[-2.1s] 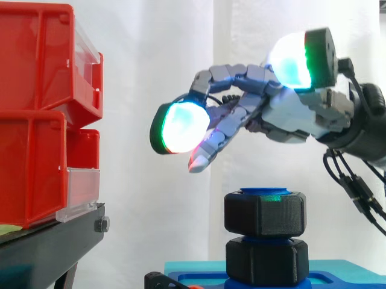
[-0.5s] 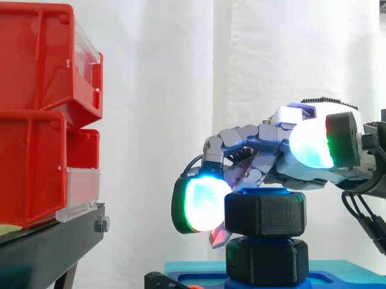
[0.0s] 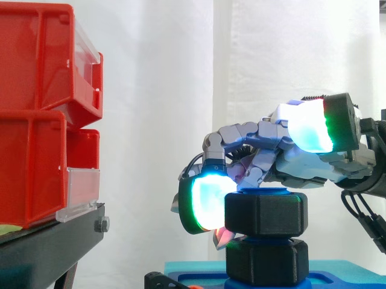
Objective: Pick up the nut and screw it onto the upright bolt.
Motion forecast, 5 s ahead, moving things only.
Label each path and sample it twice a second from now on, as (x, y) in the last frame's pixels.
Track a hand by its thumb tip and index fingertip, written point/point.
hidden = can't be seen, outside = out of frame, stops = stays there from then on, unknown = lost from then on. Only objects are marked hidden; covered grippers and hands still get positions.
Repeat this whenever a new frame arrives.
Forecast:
five-fingered robot hand: (316, 122)/(213, 223) (312, 114)/(224, 219) (298, 103)/(237, 196) (293, 92)/(222, 174) (272, 72)/(147, 136) (289, 124)/(142, 201) (306, 140)/(159, 224) (324, 140)/(178, 232) (330, 144)/(199, 242) (327, 148)/(218, 245) (323, 152)/(237, 248)

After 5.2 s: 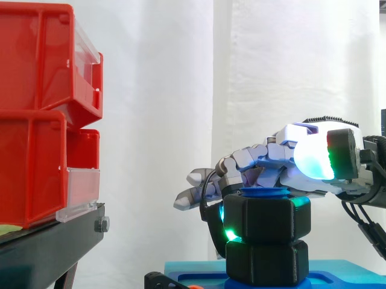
five-fingered robot hand: (321, 154)/(245, 249) (323, 141)/(218, 236) (324, 128)/(191, 223) (335, 121)/(179, 228) (339, 118)/(179, 233) (337, 125)/(196, 237) (326, 131)/(204, 233) (322, 133)/(218, 232) (320, 136)/(235, 233) (310, 120)/(241, 215) (305, 69)/(227, 167)

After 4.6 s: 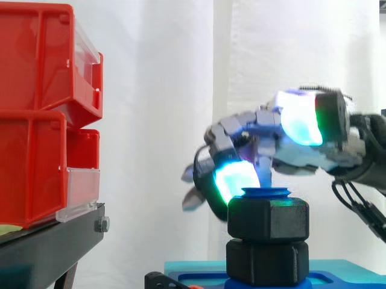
five-fingered robot hand: (306, 115)/(242, 210) (305, 57)/(220, 156) (313, 57)/(184, 152) (321, 87)/(188, 183) (327, 121)/(195, 216) (324, 123)/(199, 218) (322, 126)/(215, 219) (319, 132)/(230, 221) (321, 135)/(239, 222) (316, 102)/(244, 192) (318, 60)/(197, 140)

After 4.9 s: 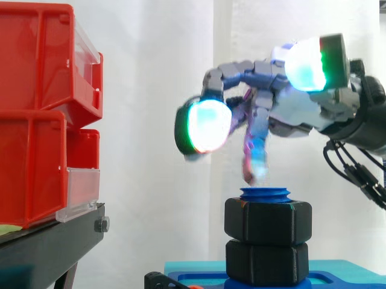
five-fingered robot hand: (312, 61)/(205, 145) (334, 58)/(174, 125) (343, 82)/(178, 141) (334, 111)/(173, 170) (335, 137)/(179, 200) (337, 148)/(188, 216) (334, 149)/(200, 221) (327, 148)/(223, 223) (324, 151)/(251, 228) (324, 149)/(251, 232) (315, 105)/(200, 183)

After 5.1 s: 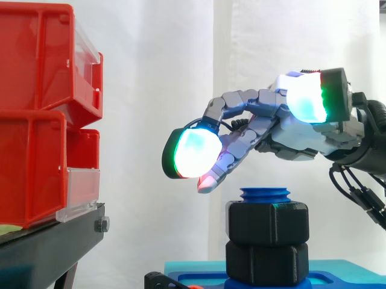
five-fingered robot hand: (312, 94)/(189, 171) (329, 120)/(186, 207) (336, 127)/(191, 217) (336, 130)/(200, 218) (328, 131)/(212, 216) (326, 137)/(232, 224) (324, 142)/(254, 231) (326, 144)/(254, 230) (315, 101)/(196, 175) (331, 124)/(184, 204) (337, 138)/(189, 215)

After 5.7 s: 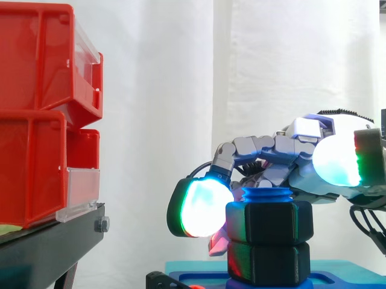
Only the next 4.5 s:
five-fingered robot hand: (346, 157)/(197, 230) (340, 149)/(210, 228) (337, 151)/(220, 229) (336, 152)/(222, 227) (336, 153)/(223, 225) (326, 117)/(204, 193) (331, 124)/(194, 203) (338, 144)/(199, 222) (338, 147)/(203, 221) (338, 150)/(208, 220)

